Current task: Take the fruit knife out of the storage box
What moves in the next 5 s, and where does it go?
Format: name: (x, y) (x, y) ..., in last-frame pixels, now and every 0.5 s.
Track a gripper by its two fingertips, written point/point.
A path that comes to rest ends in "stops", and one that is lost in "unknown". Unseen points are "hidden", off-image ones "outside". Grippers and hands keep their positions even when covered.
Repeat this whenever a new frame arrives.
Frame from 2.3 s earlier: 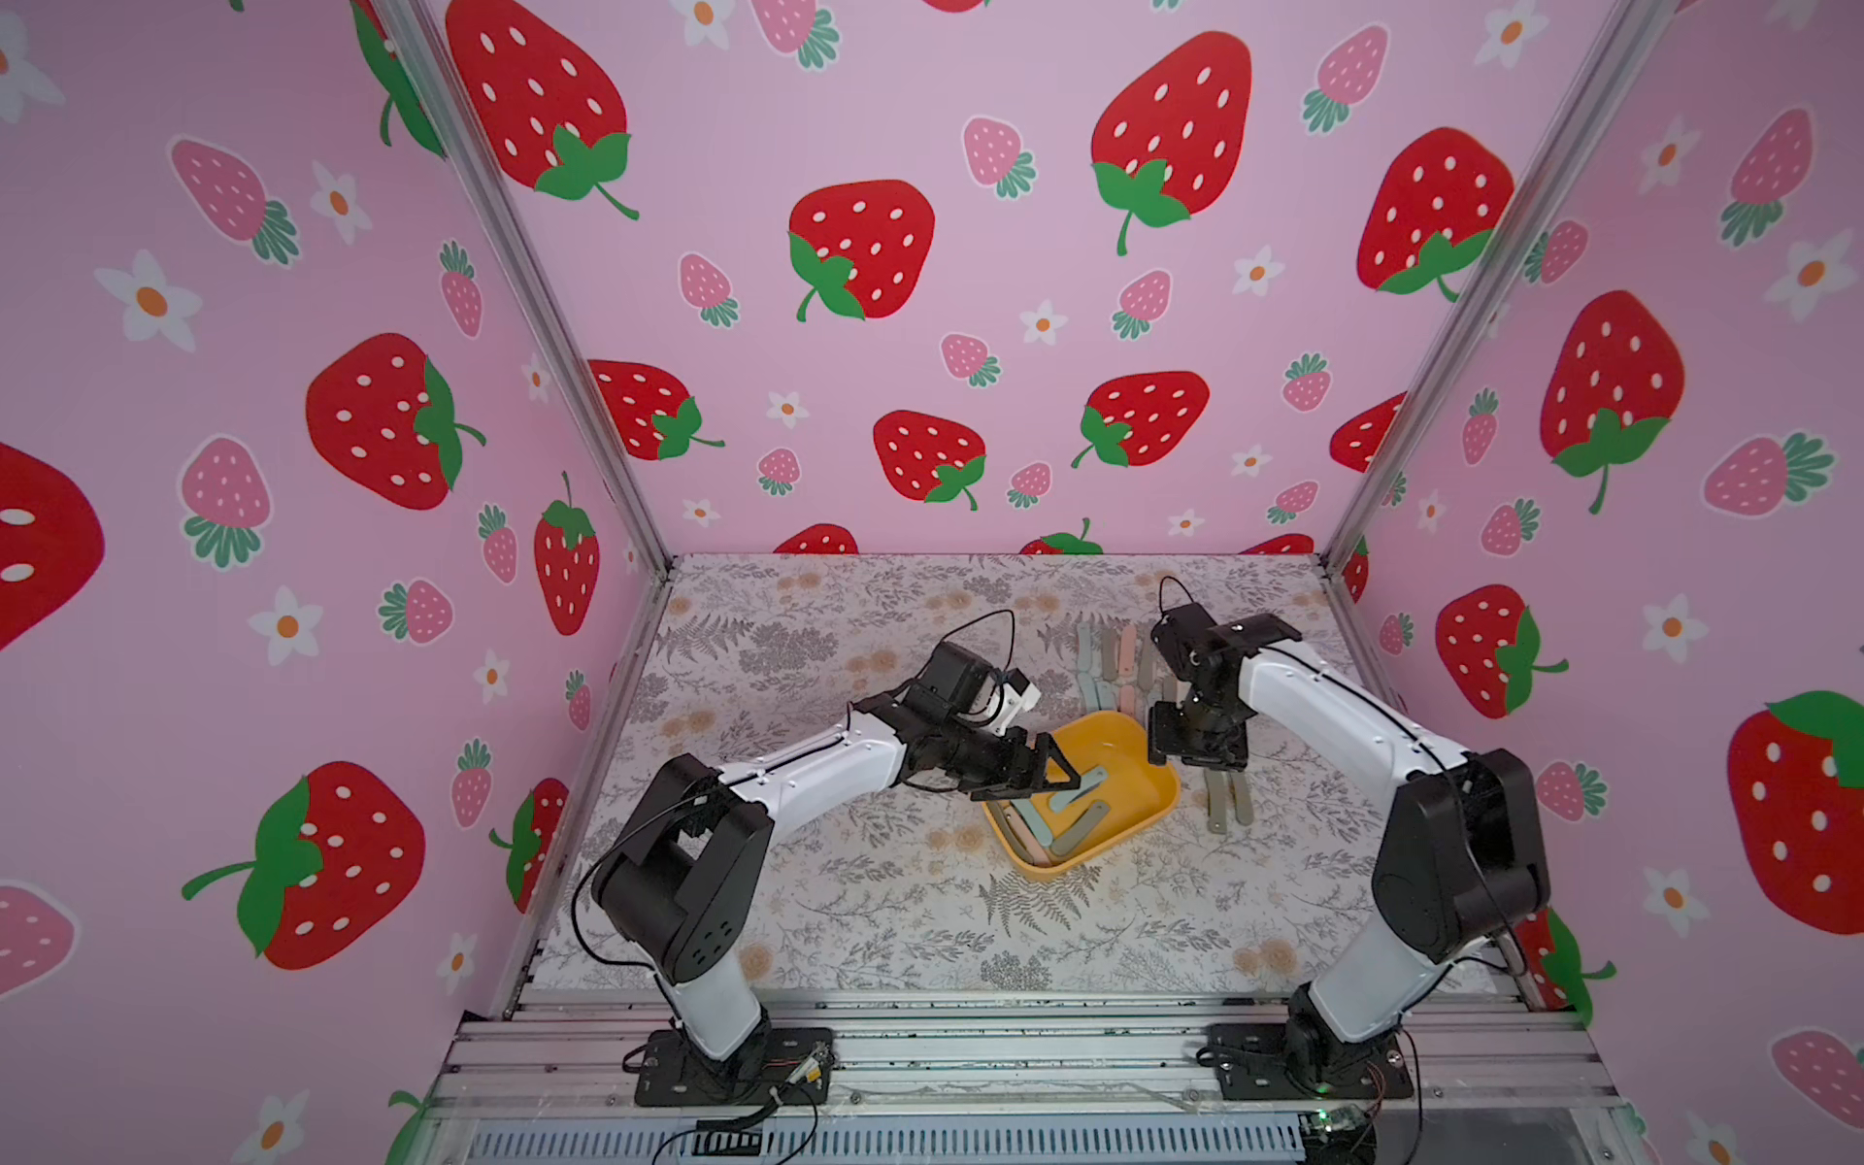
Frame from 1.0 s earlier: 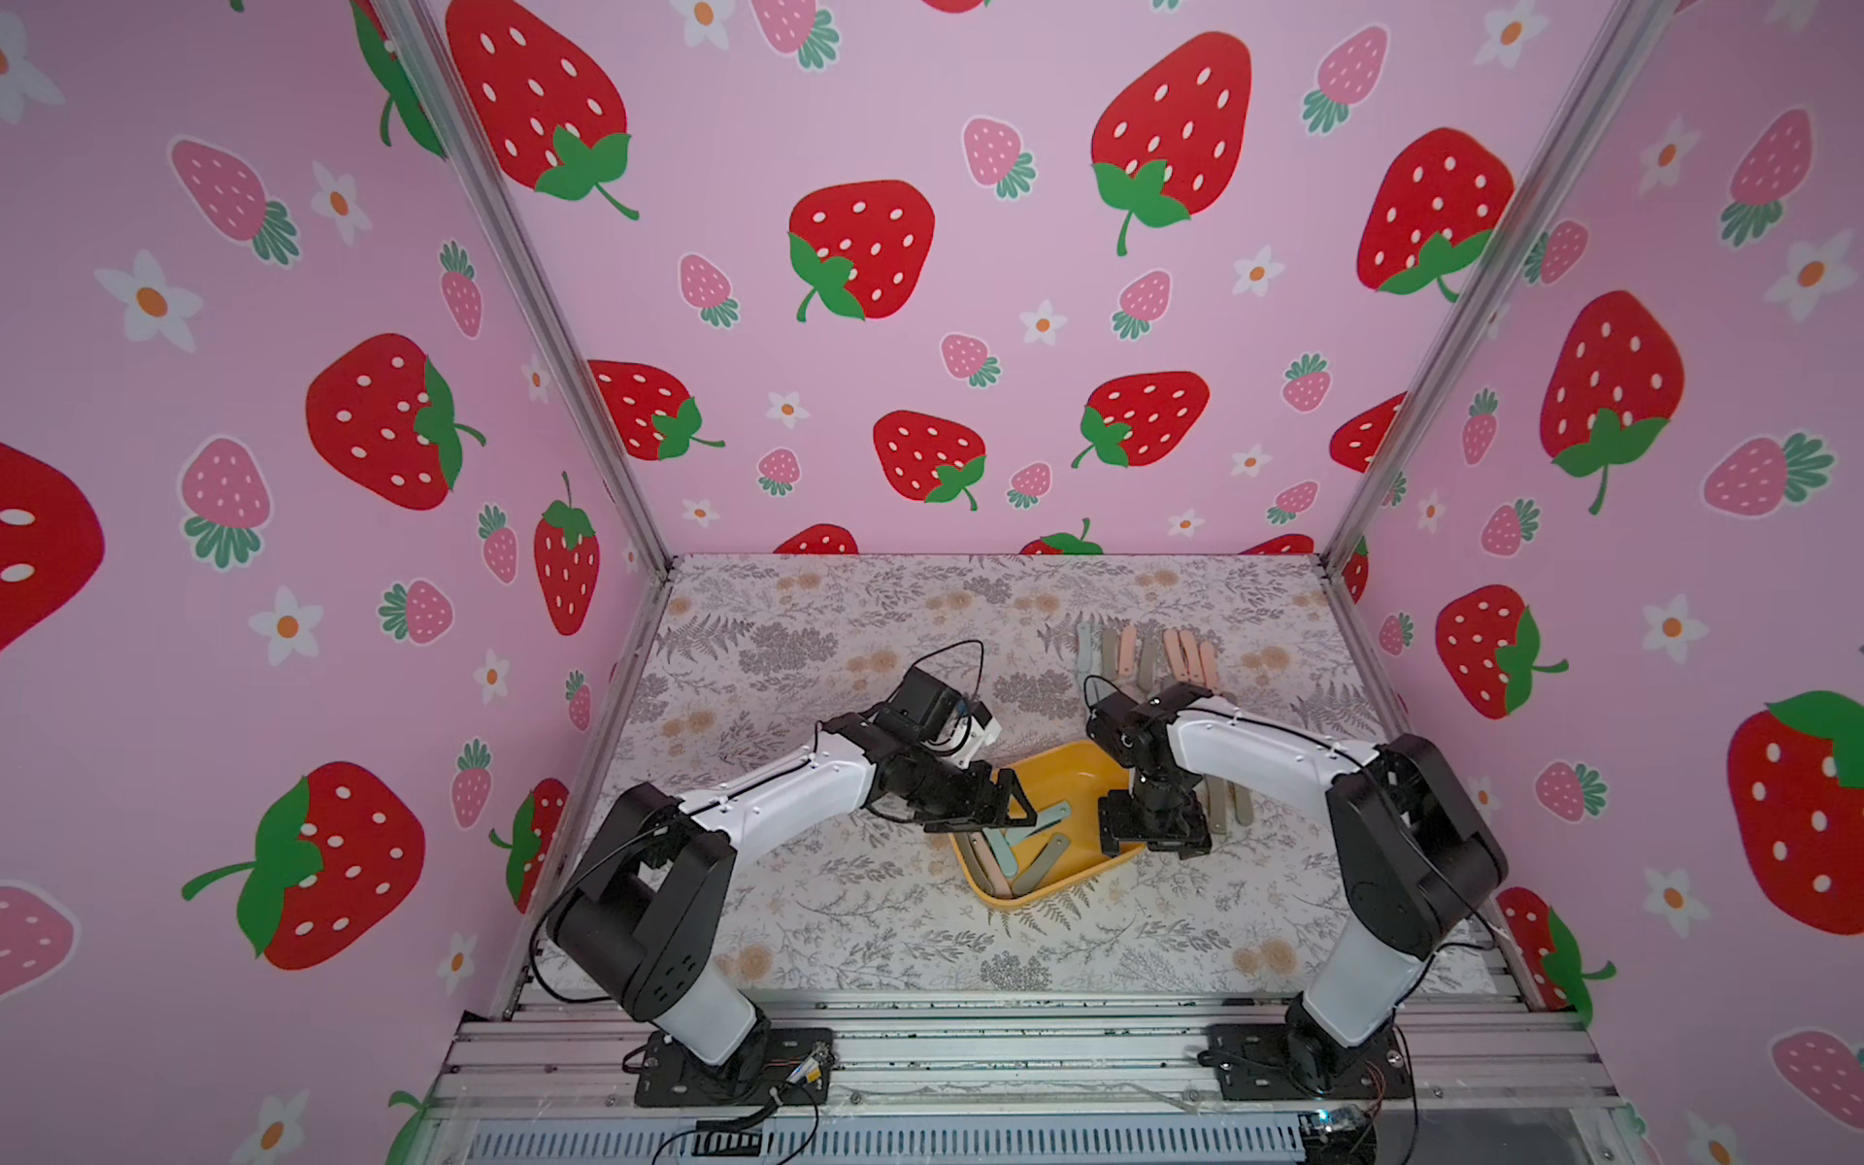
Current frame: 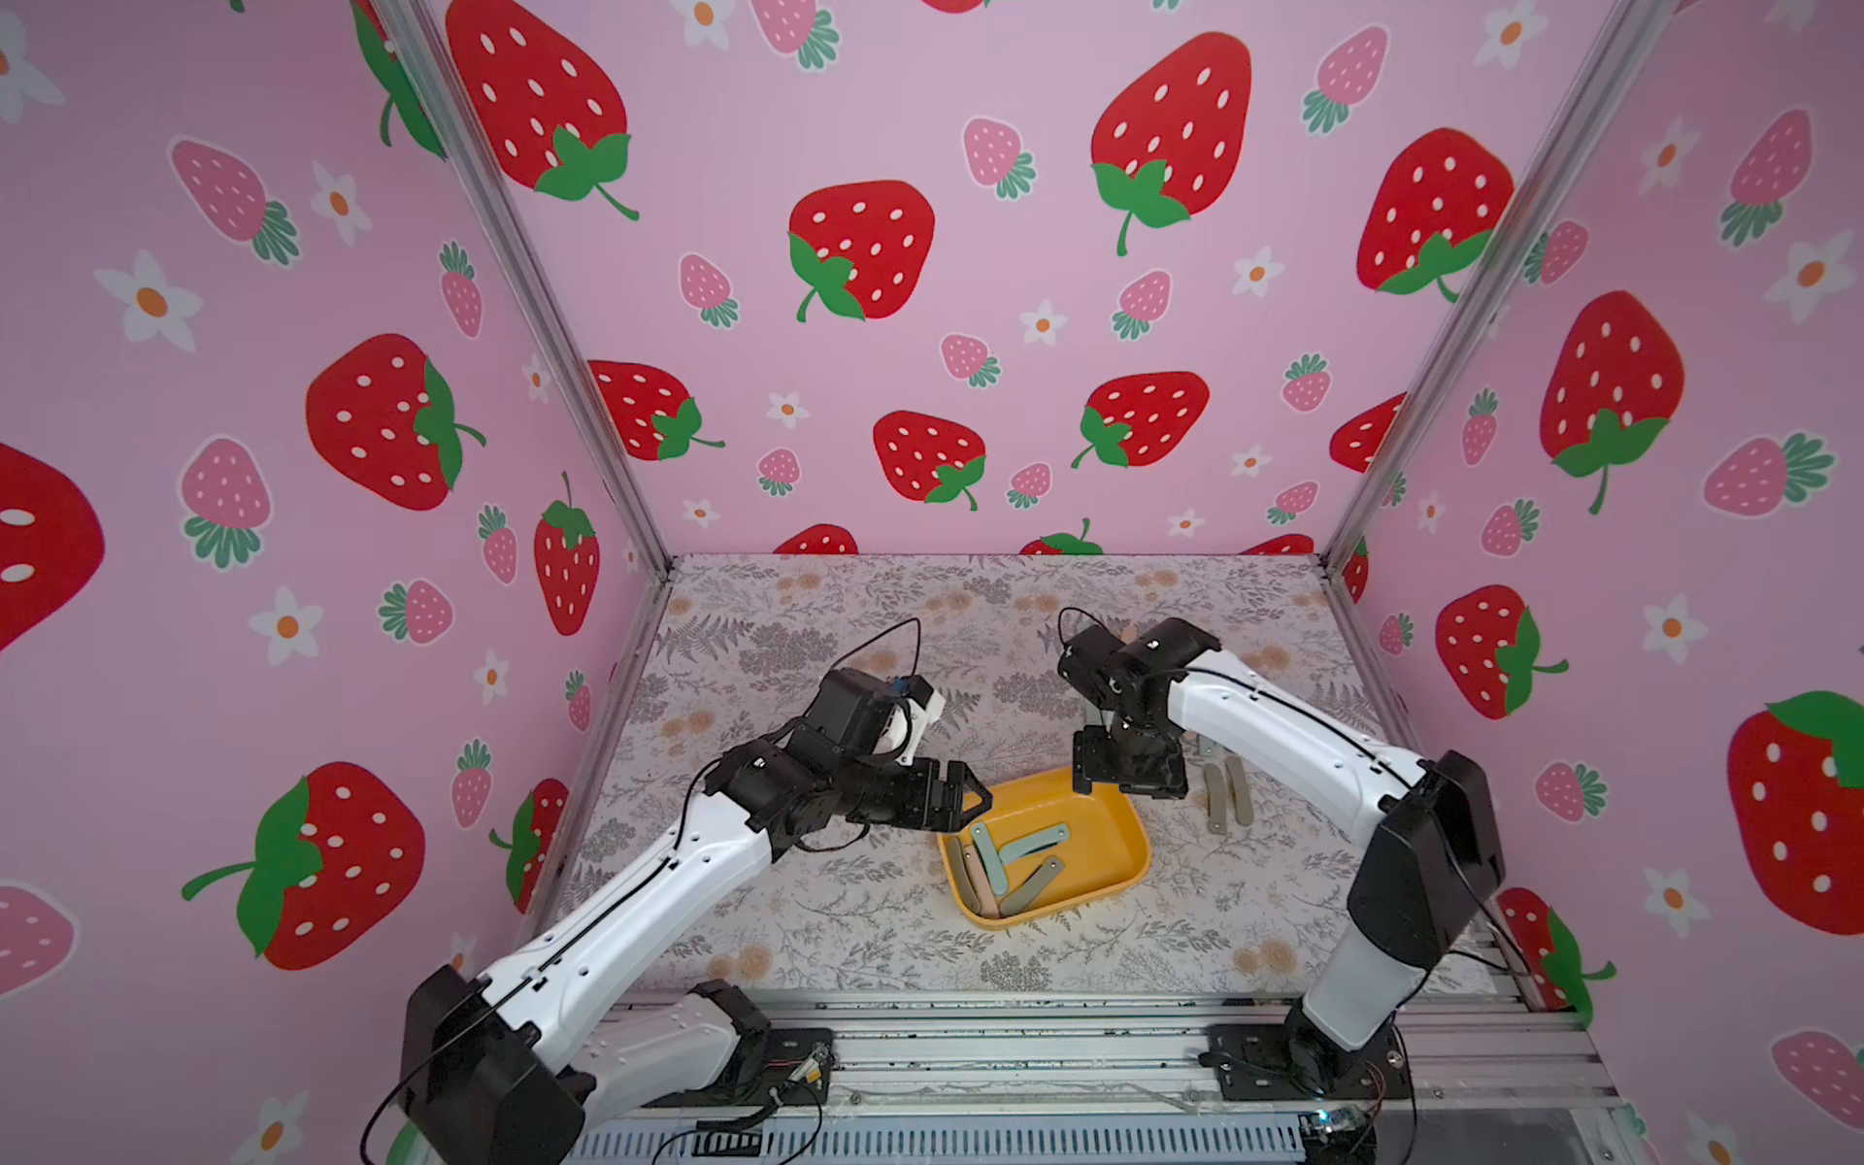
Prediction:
light blue fruit knife: (1034, 842) (1034, 842) (1031, 842) (1036, 851) (1045, 854) (1072, 827) (1099, 800) (1159, 784) (1188, 782) stops
robot's left gripper: (931, 798)/(989, 802) (884, 843)/(944, 844) (878, 849)/(940, 849) (876, 849)/(938, 849) (881, 846)/(943, 845) (900, 831)/(961, 829) (941, 795)/(1000, 794) (1018, 748)/(1074, 749) stops
robot's right gripper: (1084, 790)/(1145, 795) (1026, 828)/(1066, 839) (1014, 840)/(1052, 851) (1023, 843)/(1045, 849) (1031, 841)/(1046, 844) (1039, 813)/(1054, 814) (1062, 789)/(1079, 791) (1169, 764)/(1186, 768) (1179, 771)/(1195, 772) (1181, 776)/(1197, 775) (1160, 737)/(1195, 737)

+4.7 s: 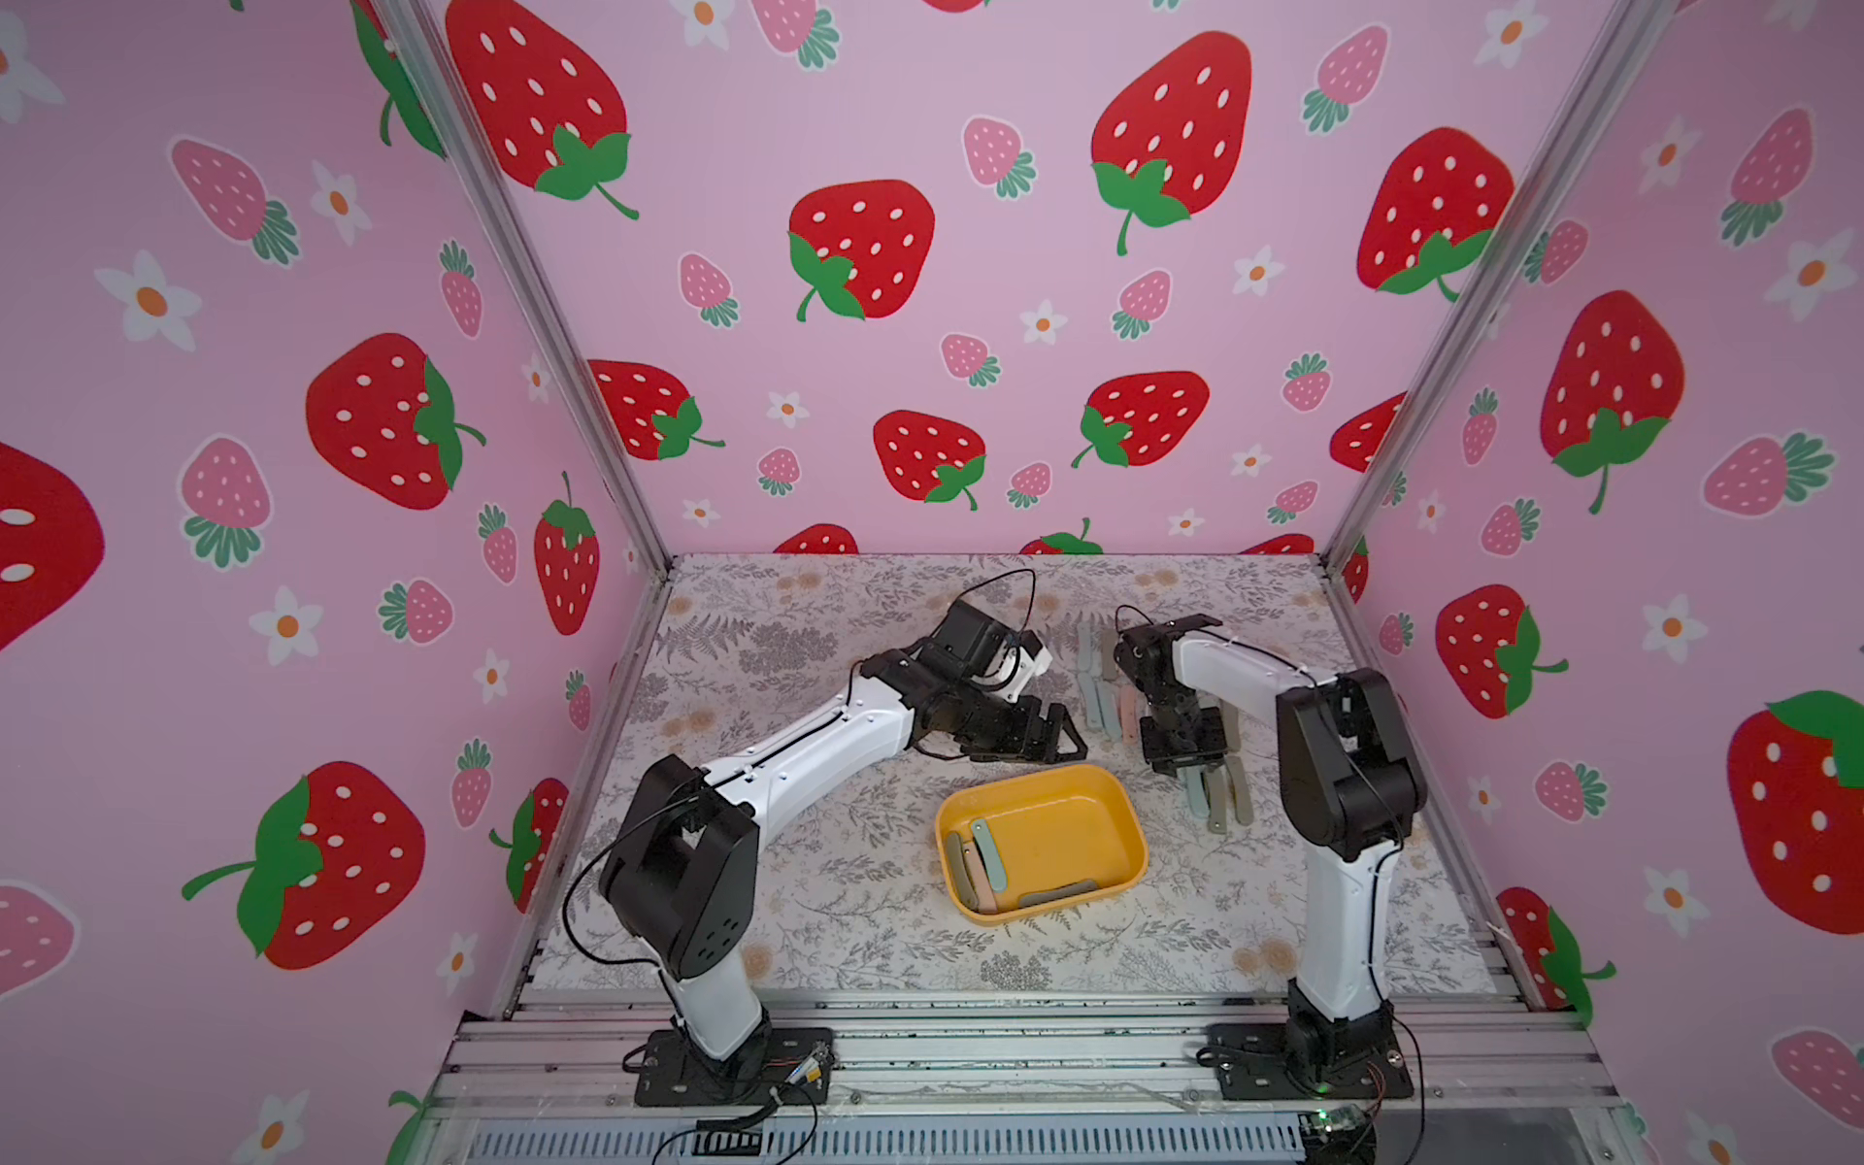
light blue fruit knife: (990, 856) (990, 856) (990, 856) (993, 859) (1012, 859) (1062, 822) (1119, 775) (1177, 782) stops
robot's left gripper: (1033, 753)/(1086, 755) (999, 736)/(1053, 739) (894, 811)/(954, 814) (850, 854)/(911, 848) (858, 858)/(920, 850) (880, 840)/(942, 831) (942, 777)/(1002, 770) (1034, 757)/(1092, 756) (1053, 747)/(1108, 748) (1010, 721)/(1065, 718) (923, 786)/(982, 785)
robot's right gripper: (1174, 775)/(1206, 773) (1106, 733)/(1143, 731) (999, 807)/(1034, 800) (982, 840)/(1015, 830) (995, 862)/(1017, 855) (1012, 854)/(1026, 849) (1084, 758)/(1100, 758) (1171, 794)/(1186, 796) (1153, 790)/(1186, 791) (1135, 725)/(1167, 729) (1021, 794)/(1051, 789)

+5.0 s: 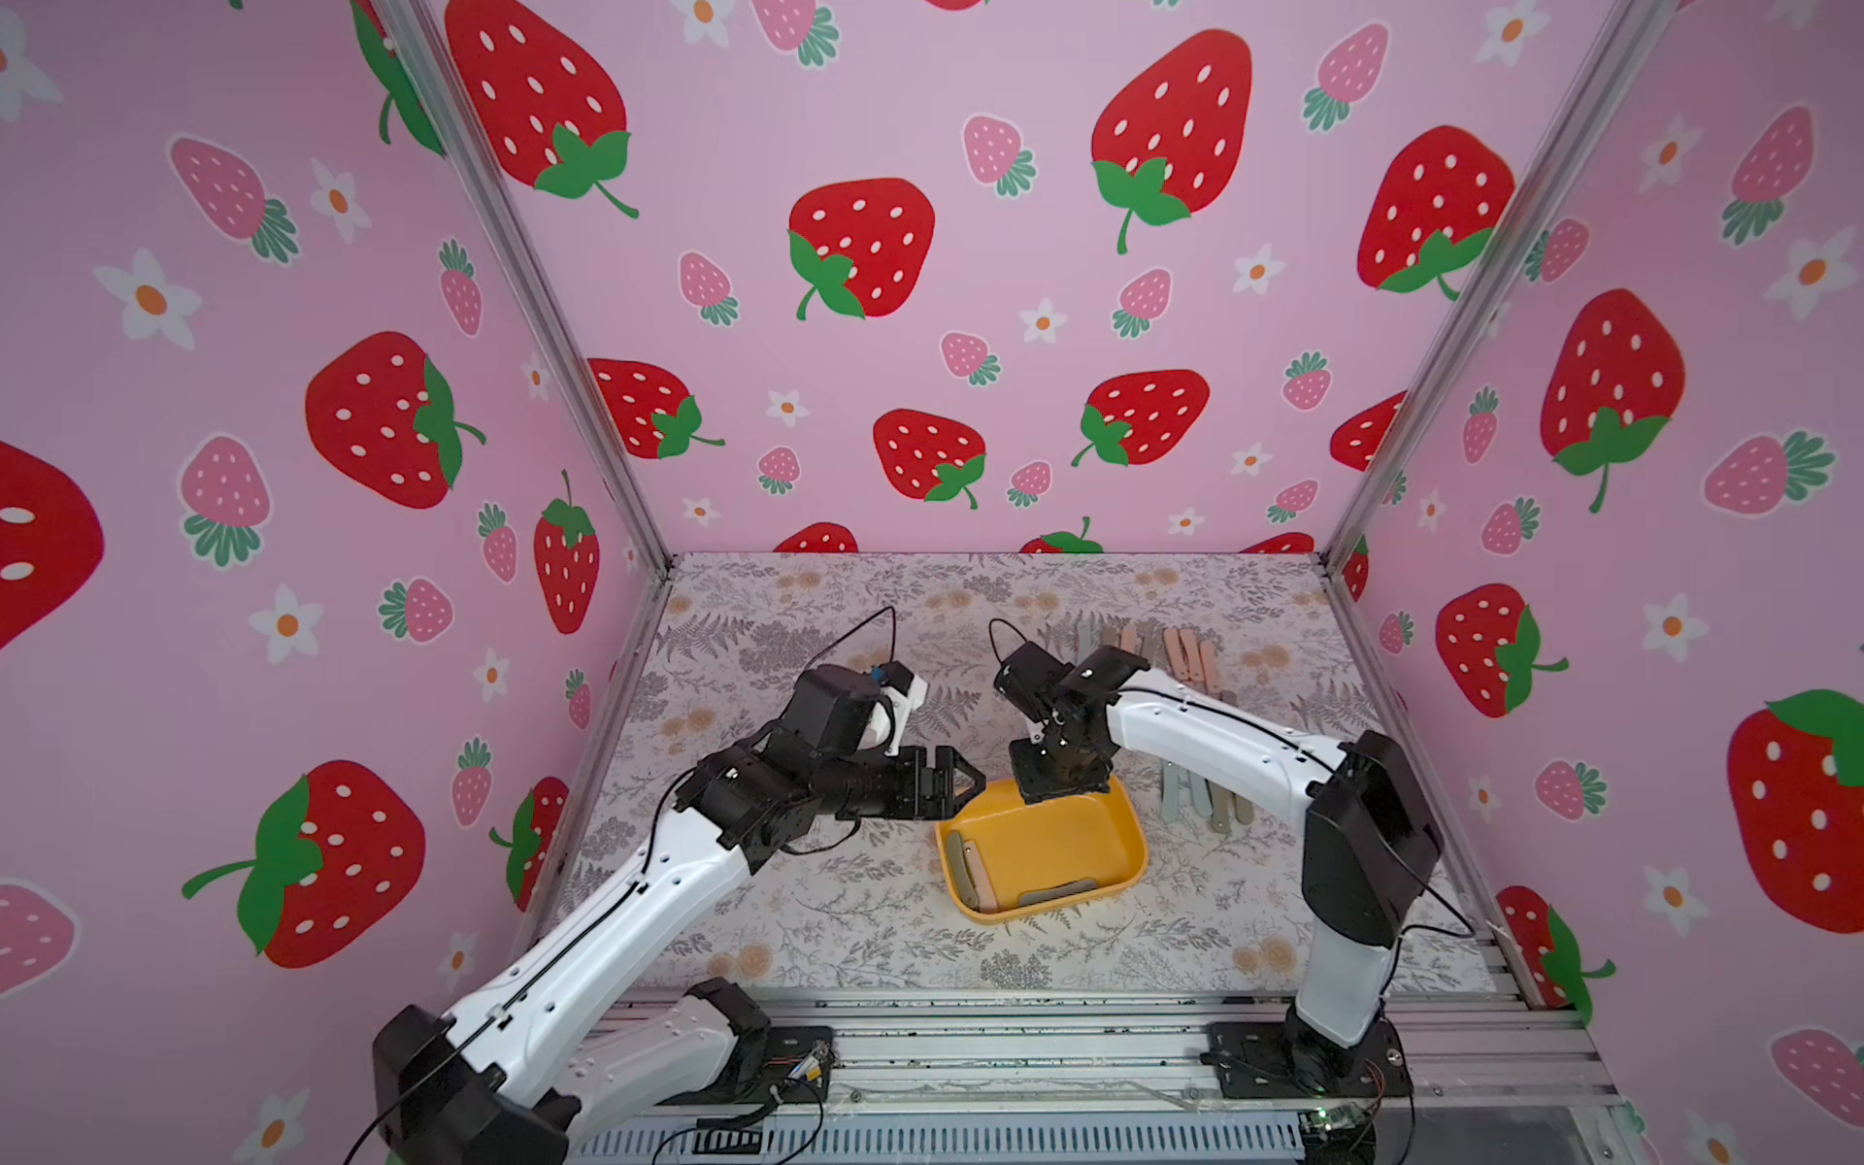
pink fruit knife: (976, 874) (979, 875) (994, 877) (1025, 873) (1073, 827) (1153, 782) (1161, 781) (1153, 788) (1153, 789) (1153, 789) hidden
robot's left gripper: (923, 786)/(982, 785) (858, 845)/(919, 841) (853, 856)/(915, 850) (857, 851)/(919, 844) (899, 820)/(960, 814) (993, 760)/(1051, 758) (1016, 752)/(1072, 750) (1008, 746)/(1064, 743) (915, 765)/(973, 763) (856, 829)/(918, 826) (856, 842)/(918, 835)
robot's right gripper: (1021, 795)/(1051, 789) (970, 863)/(1000, 852) (983, 875)/(1010, 865) (1008, 864)/(1021, 860) (1053, 805)/(1067, 803) (1153, 756)/(1167, 757) (1141, 777)/(1154, 779) (1130, 742)/(1161, 746) (1019, 790)/(1047, 786) (964, 853)/(991, 845) (955, 866)/(986, 858)

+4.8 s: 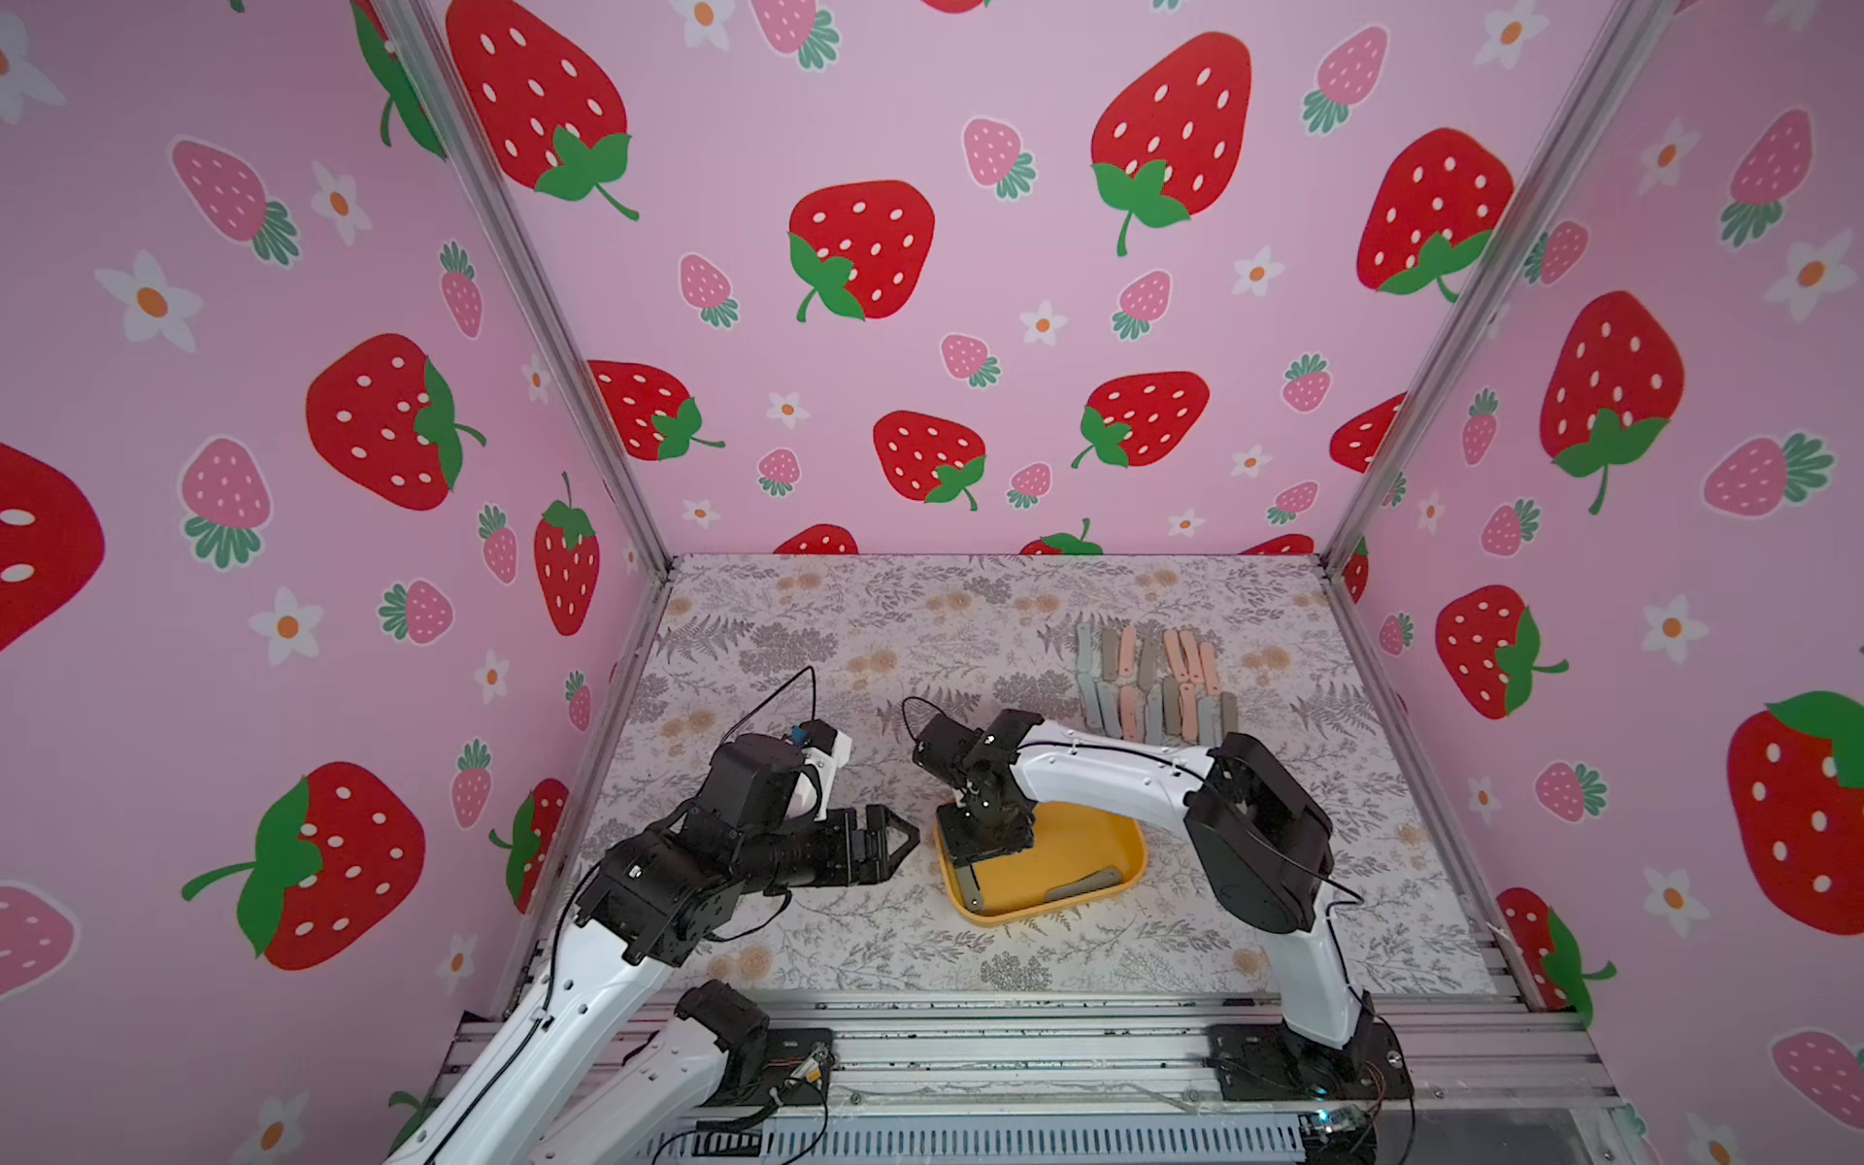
yellow storage box: (1040, 842) (1040, 842) (1040, 842) (1040, 842) (1040, 842) (1037, 845) (1031, 848) (1023, 845) (1014, 843) (996, 834) (941, 798)
olive green fruit knife: (967, 871) (993, 874) (1011, 869) (1068, 810) (1142, 766) (1127, 781) (1130, 789) hidden hidden hidden (1133, 792)
olive green fruit knife: (1084, 882) (1084, 882) (1084, 882) (1084, 882) (1084, 882) (1081, 882) (1075, 885) (1069, 883) (1062, 881) (1047, 869) (997, 817)
robot's left gripper: (854, 840)/(916, 835) (857, 840)/(919, 834) (867, 832)/(929, 825) (911, 783)/(969, 775) (951, 749)/(1006, 740) (953, 749)/(1007, 742) (953, 749)/(1007, 743) (952, 756)/(1006, 750) (976, 751)/(979, 750) (976, 753)/(978, 753) (945, 731)/(948, 731)
robot's right gripper: (955, 861)/(985, 853) (974, 863)/(992, 858) (994, 855)/(1008, 851) (1060, 747)/(1074, 747) (1131, 746)/(1145, 747) (1102, 767)/(1115, 768) (1111, 781)/(1124, 782) (1117, 764)/(1152, 767) (1131, 886)/(1132, 887) (1101, 902)/(1101, 902) (1047, 822)/(1048, 822)

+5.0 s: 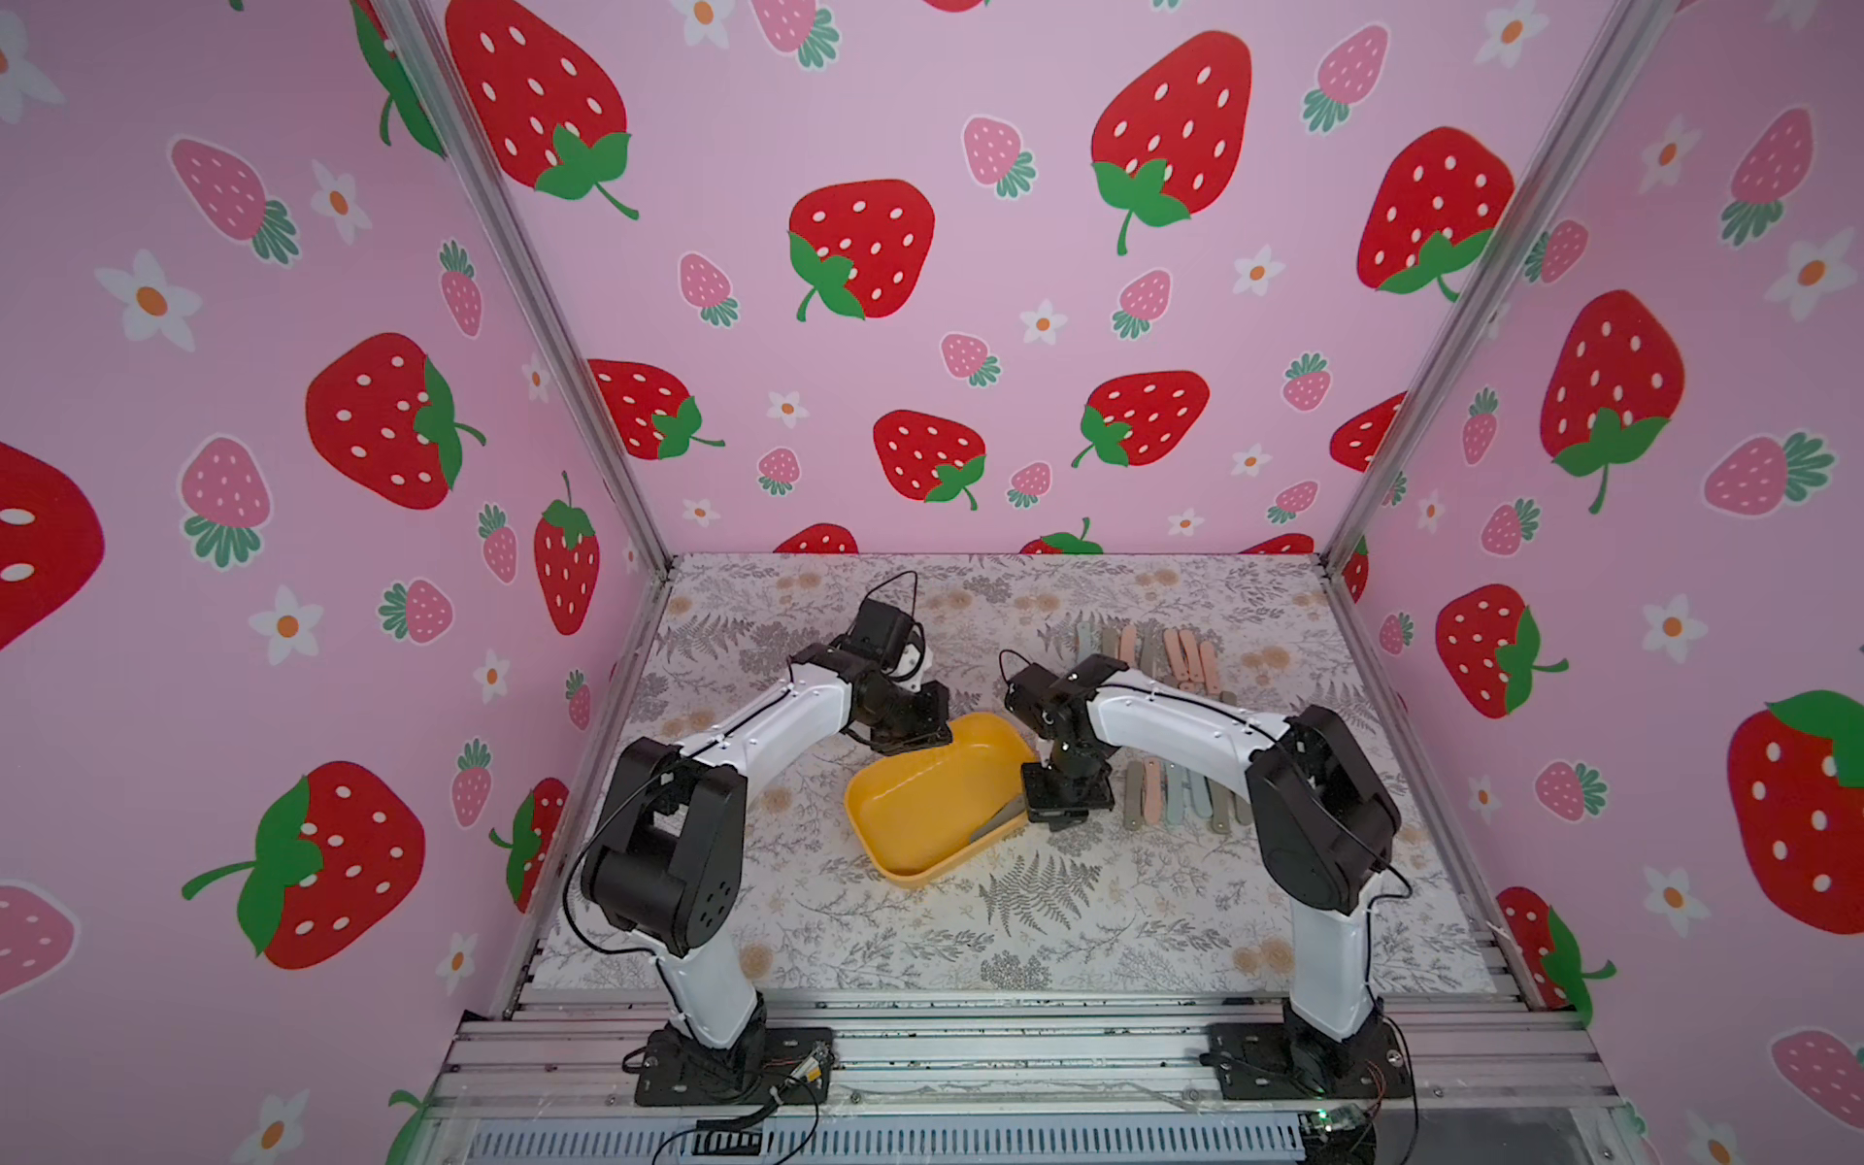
yellow storage box: (944, 798) (911, 793) (906, 792) (906, 792) (908, 793) (944, 800) (958, 801) stops
olive green fruit knife: (999, 818) (966, 791) (961, 786) (961, 786) (962, 786) (969, 773) (976, 766) (978, 766) (979, 768) (973, 771) (985, 761)
robot's left gripper: (948, 737)/(951, 737) (894, 683)/(926, 674) (850, 729)/(904, 719) (836, 755)/(838, 754) (836, 781)/(838, 779) (875, 795)/(878, 794) (863, 785)/(867, 783) (793, 784)/(858, 760) (795, 782)/(860, 758) (798, 785)/(861, 761) (802, 758)/(865, 737)
robot's right gripper: (1050, 829)/(1051, 829) (997, 741)/(997, 741) (1043, 777)/(1053, 777) (1016, 762)/(1016, 762) (1005, 794)/(1005, 794) (982, 754)/(982, 754) (997, 739)/(999, 739) (948, 756)/(979, 743) (948, 780)/(986, 763) (958, 780)/(965, 777) (962, 767)/(972, 764)

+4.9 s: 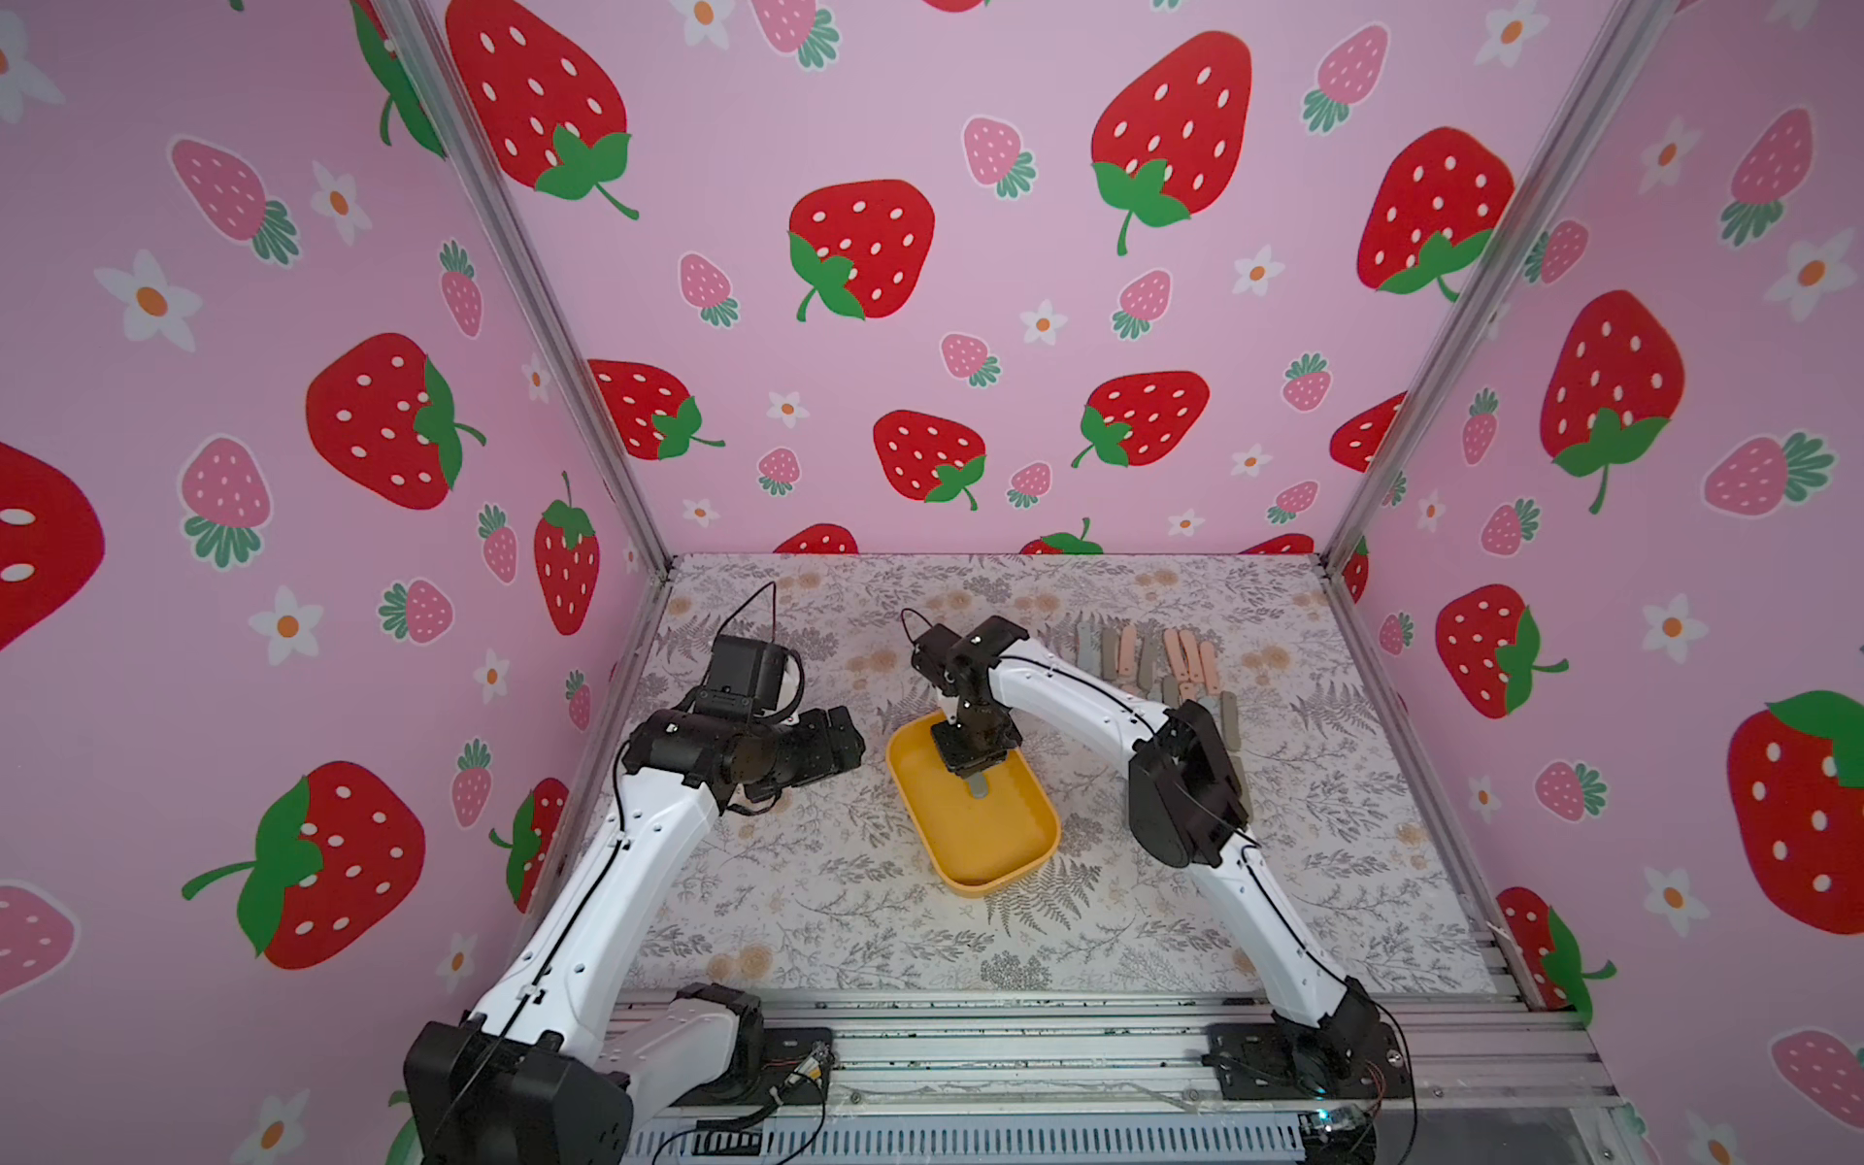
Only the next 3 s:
olive green fruit knife: (973, 766) (1060, 731) (1092, 775) (1098, 786) stops
robot's left gripper: (799, 767)/(862, 745) (864, 711)/(928, 700) (916, 703)/(977, 699) (913, 699)/(976, 697) (777, 651)/(858, 646) (720, 754)/(796, 740) (733, 744)/(803, 735)
robot's right gripper: (961, 773)/(971, 769) (1033, 739)/(1044, 738) (1092, 791)/(1103, 792) (1087, 795)/(1112, 797) (1078, 683)/(1150, 689) (1207, 759)/(1278, 763) (1229, 716)/(1297, 728)

